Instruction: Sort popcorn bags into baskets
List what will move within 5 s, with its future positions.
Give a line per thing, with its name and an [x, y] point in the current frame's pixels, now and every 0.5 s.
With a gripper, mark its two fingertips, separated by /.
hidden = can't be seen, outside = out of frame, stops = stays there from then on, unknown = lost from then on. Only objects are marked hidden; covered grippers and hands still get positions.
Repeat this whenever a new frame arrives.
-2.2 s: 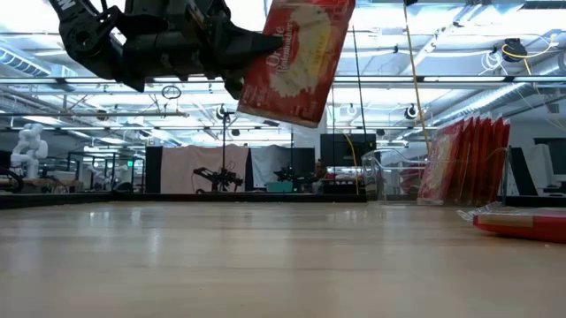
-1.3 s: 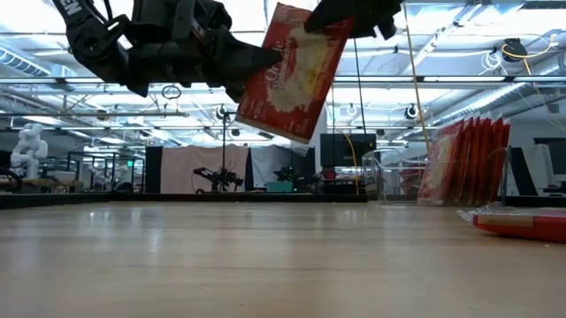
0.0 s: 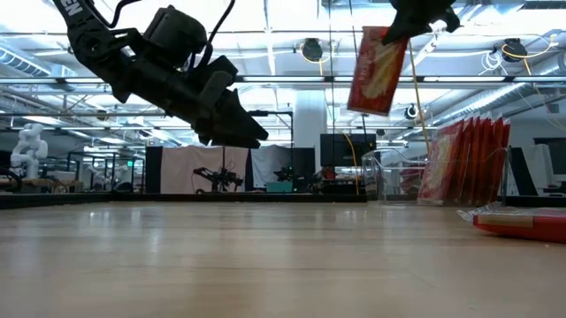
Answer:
red popcorn bag: [378, 72] [402, 89] [405, 120] [412, 138] [420, 153] [422, 161] [435, 161] [439, 161] stops
robot's right gripper: [384, 41]/[384, 41] [410, 57]/[410, 57] [402, 91]/[402, 91] [412, 107]/[412, 107] [413, 120]/[413, 120] [415, 132]/[415, 132] [435, 131]/[435, 131] [437, 131]/[437, 131] [438, 134]/[442, 131] [443, 129]/[451, 120] [443, 120]/[451, 111]

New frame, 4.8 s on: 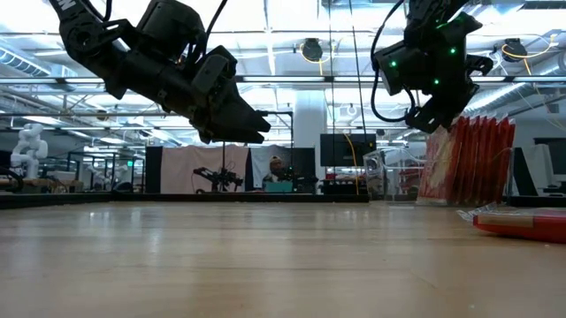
red popcorn bag: [525, 224] [525, 224] [525, 224] [525, 224] [525, 224] [525, 224] [524, 220] [518, 223] [508, 224] [508, 225] [500, 219]
robot's left gripper: [265, 140]/[270, 129] [265, 140]/[270, 130] [263, 143]/[268, 131] [264, 142]/[268, 130] [264, 141]/[268, 129] [264, 142]/[268, 129] [264, 142]/[268, 129] [264, 142]/[268, 129] [273, 116]/[276, 96] stops
robot's right gripper: [446, 124]/[453, 115] [431, 103]/[440, 97] [393, 72]/[397, 75] [464, 97]/[458, 109] [505, 168]/[490, 180] [492, 183]/[466, 197] [514, 213]/[493, 221] [488, 206]/[488, 206] [427, 181]/[427, 181] [487, 179]/[486, 195] [520, 207]/[521, 225]

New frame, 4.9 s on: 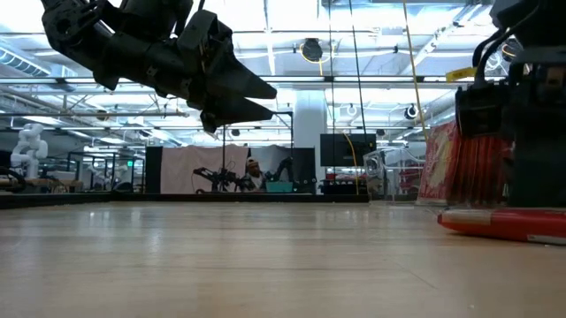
red popcorn bag: [509, 225] [461, 194] [412, 163] [363, 132] [356, 118] [348, 104] [341, 90] [334, 115] [327, 140] [323, 141] [313, 149]
robot's left gripper: [273, 115]/[275, 95] [273, 114]/[275, 95] [274, 114]/[275, 95] [275, 108]/[278, 92] [287, 106]/[291, 87] [315, 88]/[319, 68] [320, 95]/[320, 94] [315, 124]/[315, 123] [306, 143]/[306, 142] [301, 144]/[300, 142] [291, 147]/[289, 146]
robot's right gripper: [519, 198]/[519, 217] [493, 232]/[494, 234] [384, 135]/[384, 135] [362, 77]/[362, 77] [365, 50]/[365, 50] [354, 41]/[354, 41] [349, 42]/[349, 42] [356, 59]/[362, 74] [340, 61]/[348, 76] [337, 69]/[343, 81] [325, 100]/[329, 107]

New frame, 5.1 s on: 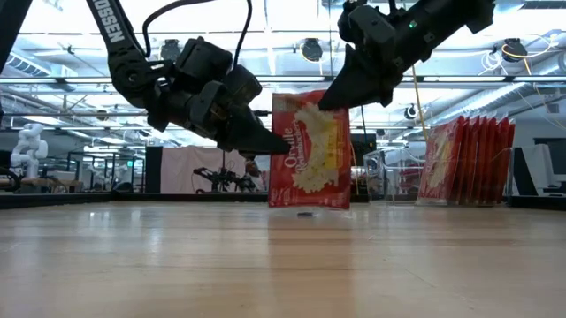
red popcorn bag: [310, 151] [324, 133] [346, 118] [372, 106] [399, 94] [404, 104] [412, 126] [421, 144] [423, 150] [426, 156] [427, 159]
robot's left gripper: [290, 150]/[289, 149] [290, 154]/[288, 149] [267, 146]/[275, 137] [273, 140]/[278, 130] [275, 137]/[280, 126] stops
robot's right gripper: [321, 106]/[324, 110] [322, 95]/[323, 96] [360, 54]/[360, 55] [390, 39]/[390, 39] [415, 56]/[416, 56] [410, 71]/[410, 71] [416, 94]/[416, 94] [424, 110]/[424, 110] [426, 116]/[427, 116] [427, 123]/[429, 123] [429, 125]/[430, 125]

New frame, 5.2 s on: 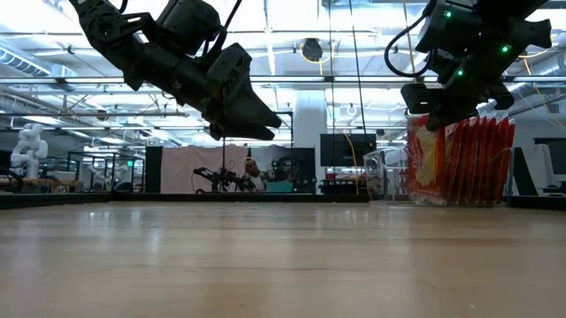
robot's left gripper: [275, 137]/[280, 125] [275, 137]/[280, 125] [275, 137]/[280, 126] [261, 158]/[265, 149] [171, 196]/[168, 195] [58, 166]/[43, 155] outside outside [25, 193]/[13, 185] [40, 180]/[24, 179] [45, 213]/outside
robot's right gripper: [428, 126]/[432, 125] [427, 127]/[440, 126] [429, 113]/[442, 113] [396, 63]/[406, 64] [350, 70]/[356, 77] [341, 45]/[338, 63] [357, 72]/[351, 91] [381, 59]/[370, 82] [401, 47]/[386, 75] [406, 51]/[391, 76] [399, 61]/[385, 80]

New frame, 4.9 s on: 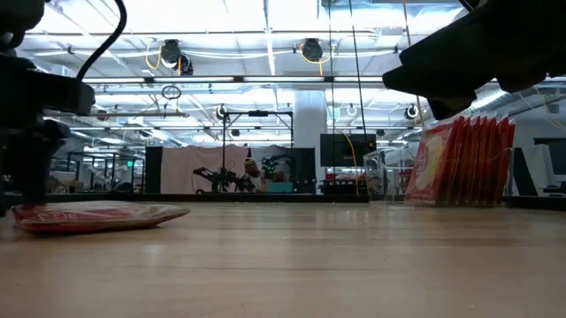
red popcorn bag: [97, 217] [131, 208] [211, 171] [256, 112] [264, 65] [282, 34] hidden [295, 3] [320, 1] [293, 1] [371, 96]
robot's left gripper: [41, 205]/outside [45, 226]/[39, 228] [155, 135]/[154, 135] [213, 75]/[213, 75] [229, 23]/[228, 24] outside outside outside outside outside outside
robot's right gripper: [402, 60]/[388, 81] [385, 68]/[374, 86] [349, 5]/[351, 26] outside outside/[339, 17] outside/[329, 31] outside/[371, 24] outside/[332, 22] outside/[309, 16] outside [409, 85]/[409, 86]

